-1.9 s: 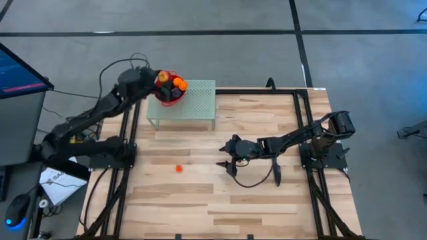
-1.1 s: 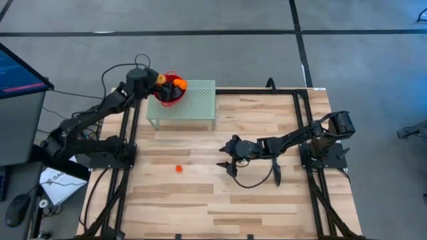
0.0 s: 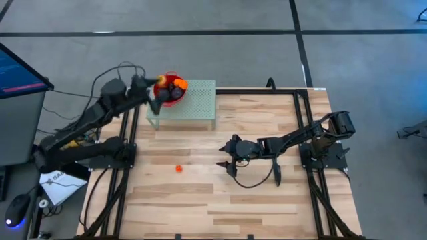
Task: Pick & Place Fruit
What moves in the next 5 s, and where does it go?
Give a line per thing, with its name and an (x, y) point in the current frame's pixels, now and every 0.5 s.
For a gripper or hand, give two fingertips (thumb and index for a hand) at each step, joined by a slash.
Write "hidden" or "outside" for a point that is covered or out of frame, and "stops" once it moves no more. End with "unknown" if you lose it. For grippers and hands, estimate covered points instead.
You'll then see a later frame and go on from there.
small orange fruit: (179, 169) (179, 169) (179, 169) (179, 169) (179, 168) (179, 169) (180, 172) (180, 166) (176, 131) (173, 97) (173, 97)
robot's left gripper: (162, 80)/(171, 92) (176, 148)/(176, 162) (169, 161)/(172, 173) (177, 163)/(179, 174) (179, 166)/(180, 172) (179, 167)/(180, 170) (181, 169)/(181, 169) (184, 169)/(184, 169) (186, 118)/(186, 118) (174, 93)/(174, 93) (174, 92)/(174, 92)

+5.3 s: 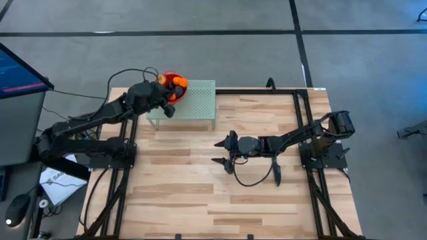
black knife: (276, 166) (276, 166) (276, 166) (276, 166) (276, 166) (276, 166) (276, 166) (276, 166) (277, 166) (272, 161) (229, 141)
robot's left gripper: (173, 92)/(173, 92) (172, 92)/(173, 94) (165, 86)/(169, 91) (158, 119)/(158, 121) (165, 137)/(165, 137) (167, 140)/(167, 140) (169, 143)/(169, 143) (173, 147)/(173, 147) stops
robot's right gripper: (211, 159)/(214, 146) (211, 159)/(214, 146) (211, 157)/(214, 145) (232, 149)/(232, 140) (258, 141)/(257, 138) (262, 142)/(262, 139) (277, 154)/(277, 153) (275, 158)/(281, 155) (270, 159)/(279, 155) (273, 158)/(276, 156) (228, 145)/(230, 144)

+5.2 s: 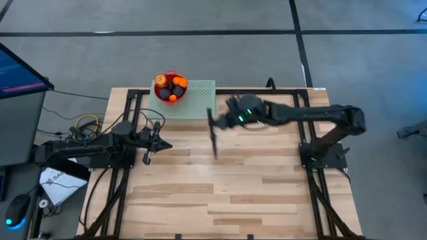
black knife: (212, 133) (198, 112) (197, 99) stops
robot's right gripper: (210, 124)/(212, 124) (191, 97)/(194, 98) (196, 90)/(200, 91) (196, 86)/(202, 88) (221, 89)/(229, 86) (251, 127)/(252, 123) (274, 139)/(274, 139) (283, 146)/(283, 145) (276, 150)/(276, 149) (272, 144)/(272, 143) (269, 149)/(269, 148)

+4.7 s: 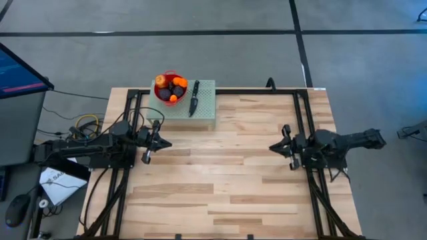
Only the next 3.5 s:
human hand: outside outside outside outside outside outside (4, 238)/(8, 224) (12, 228)/(8, 211)

